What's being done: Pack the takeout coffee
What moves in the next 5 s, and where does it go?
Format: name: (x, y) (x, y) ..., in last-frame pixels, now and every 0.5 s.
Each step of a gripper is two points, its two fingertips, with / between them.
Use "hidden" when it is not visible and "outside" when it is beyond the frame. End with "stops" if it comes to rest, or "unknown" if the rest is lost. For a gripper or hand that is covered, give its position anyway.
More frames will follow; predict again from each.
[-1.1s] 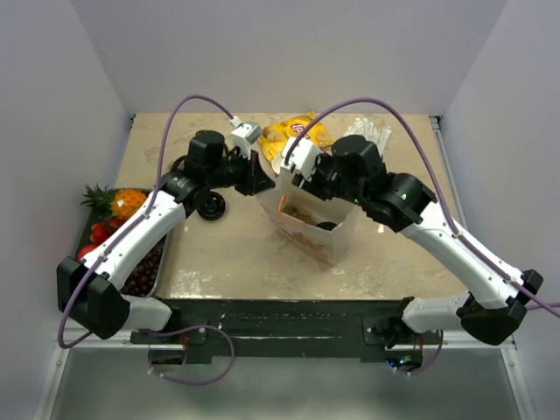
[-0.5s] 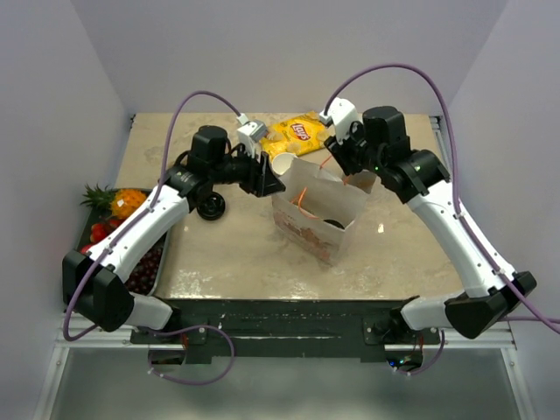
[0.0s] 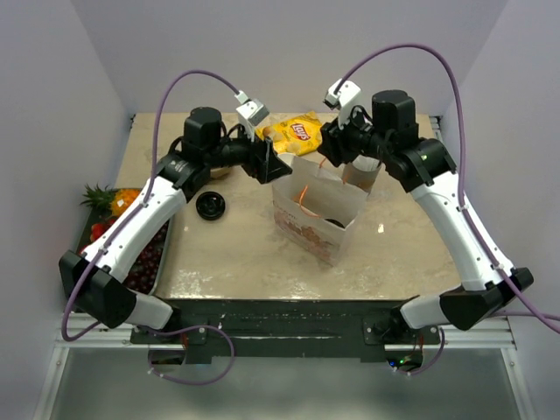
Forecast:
paper bag with orange handles: (317, 211) (317, 211) (317, 211) (317, 211) (311, 212) (302, 214) (295, 216) (291, 217) (290, 217) (296, 214) (312, 206)
coffee cup with black lid: (331, 230) (331, 230) (331, 230) (331, 230) (327, 232) (319, 236) (314, 238) (309, 239) (308, 238) (308, 237) hidden
robot's left gripper: (277, 152)/(291, 167) (239, 112)/(266, 131) (224, 136)/(251, 148) (247, 135)/(267, 150) (278, 145)/(296, 161) (286, 168)/(286, 168) (264, 180)/(264, 180) (257, 182)/(257, 182) (253, 181)/(253, 181) (263, 181)/(263, 181) (269, 164)/(280, 172)
robot's right gripper: (318, 147)/(331, 135) (359, 119)/(395, 107) (370, 150)/(404, 140) (366, 156)/(397, 145) (362, 167)/(392, 155) (364, 171)/(394, 158) (362, 177)/(391, 164) (361, 181)/(389, 168) (359, 181)/(387, 168) (358, 180)/(386, 167) (357, 174)/(385, 161)

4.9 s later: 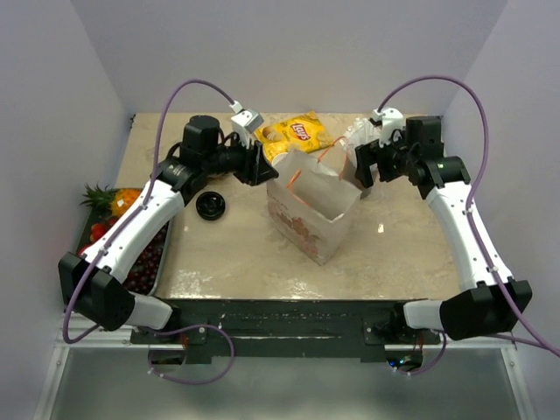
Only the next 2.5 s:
white wrapped straw: (364, 147) (364, 147) (364, 147) (364, 147) (363, 139) (361, 128)
robot's left gripper: (270, 167)/(278, 174) (269, 155)/(283, 168) (255, 136)/(273, 150) (245, 130)/(263, 145) stops
robot's right gripper: (357, 175)/(385, 162) (359, 163)/(387, 150) (361, 148)/(376, 141) (359, 146)/(363, 144) (367, 122)/(367, 122) (371, 105)/(371, 104)

